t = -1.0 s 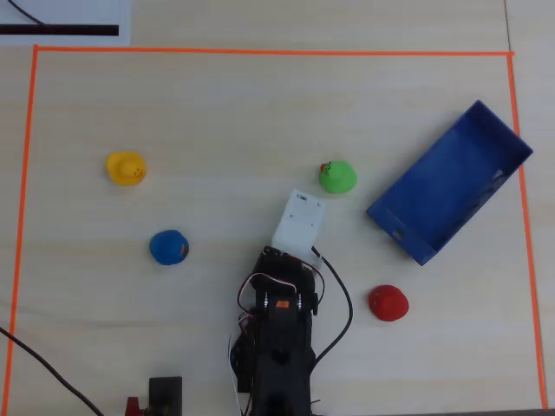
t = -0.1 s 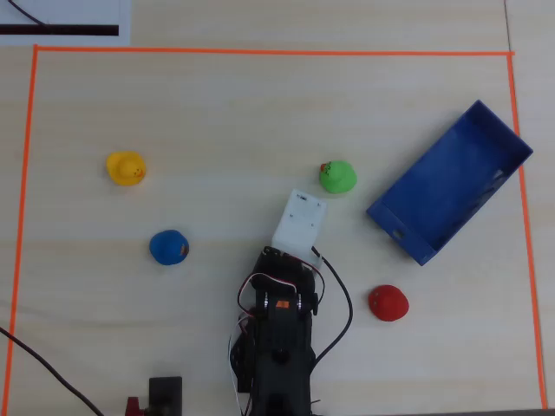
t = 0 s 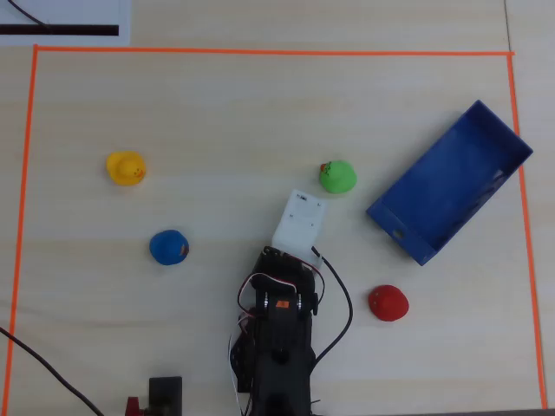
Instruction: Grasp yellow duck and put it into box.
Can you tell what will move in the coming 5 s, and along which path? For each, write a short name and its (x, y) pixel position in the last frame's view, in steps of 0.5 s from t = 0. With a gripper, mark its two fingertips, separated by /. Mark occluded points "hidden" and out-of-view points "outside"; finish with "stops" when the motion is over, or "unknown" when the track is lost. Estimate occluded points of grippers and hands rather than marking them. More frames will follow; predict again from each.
gripper: (282, 256)/(282, 256) (282, 256)/(282, 256) (282, 256)/(282, 256) (283, 229)/(279, 226) (253, 198)/(208, 179) (197, 190)/(148, 173) (163, 187)/(114, 172) (145, 188)/(97, 173) (142, 182)/(95, 168) (145, 175)/(99, 161) (145, 167)/(139, 165)

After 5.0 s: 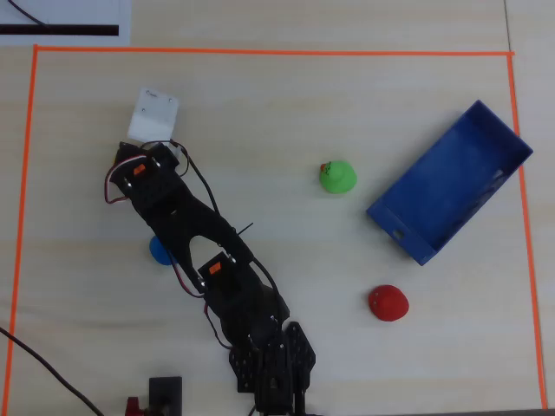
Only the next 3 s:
yellow duck: hidden (251, 89) (484, 175) (439, 179) (436, 181) (442, 182) (447, 183)
gripper: (145, 167)/(139, 165) (265, 94)/(260, 91) (490, 185)/(487, 180) (466, 193)/(459, 180) (422, 177)/(421, 174) (278, 242)/(278, 242) (280, 254)/(280, 254)

